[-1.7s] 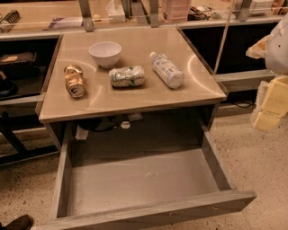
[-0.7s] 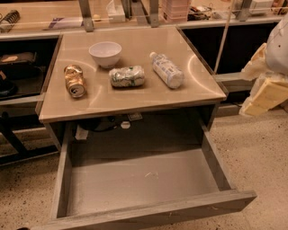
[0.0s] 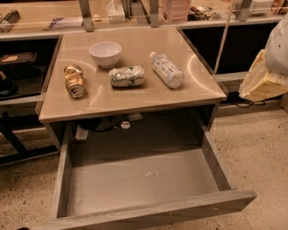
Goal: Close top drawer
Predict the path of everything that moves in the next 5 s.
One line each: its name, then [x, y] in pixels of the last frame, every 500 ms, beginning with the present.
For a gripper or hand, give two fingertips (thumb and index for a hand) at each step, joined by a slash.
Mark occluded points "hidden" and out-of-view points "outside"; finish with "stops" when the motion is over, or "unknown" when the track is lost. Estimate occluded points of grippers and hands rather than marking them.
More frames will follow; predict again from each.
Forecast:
robot gripper with yellow fingers: [239, 91]/[241, 96] [241, 91]/[242, 97] [258, 108]/[259, 114] [272, 132]/[274, 138] [266, 152]/[267, 158] [256, 177]/[258, 183] [243, 199]/[244, 205] [233, 214]/[235, 219] [229, 221]/[231, 226] [221, 224]/[223, 228] [212, 217]/[214, 222]

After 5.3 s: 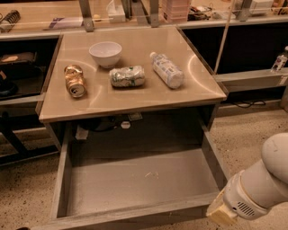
grey wooden top drawer: [141, 167] [141, 165] [140, 161] [139, 157] [138, 154] [138, 153] [137, 149] [136, 144] [136, 144] [136, 141] [134, 134]
robot gripper with yellow fingers: [207, 211]/[208, 216] [201, 211]/[203, 216] [200, 205]/[202, 210] [198, 195]/[200, 200] [198, 196]/[200, 201] [198, 194]/[200, 199] [199, 181]/[201, 186] [200, 172]/[202, 176] [201, 173]/[202, 177] [201, 167]/[202, 172] [202, 157]/[203, 161]

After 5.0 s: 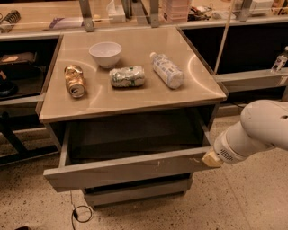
grey wooden top drawer: [134, 134] [134, 134] [134, 134] [133, 131] [133, 128] [132, 124] [131, 120] [130, 118] [130, 116] stops
robot gripper with yellow fingers: [202, 157]/[203, 161] [200, 158]/[202, 162] [200, 161]/[202, 165] [199, 155]/[201, 159] [198, 152]/[199, 156] [194, 149]/[196, 153] [189, 145]/[190, 149] [185, 138]/[187, 142] [185, 137]/[187, 140] [187, 138]/[188, 141] [188, 138]/[190, 142]
human hand: outside outside outside [1, 170]/[3, 174] [1, 164]/[4, 167] [1, 154]/[5, 157] [1, 146]/[4, 150] outside outside outside outside

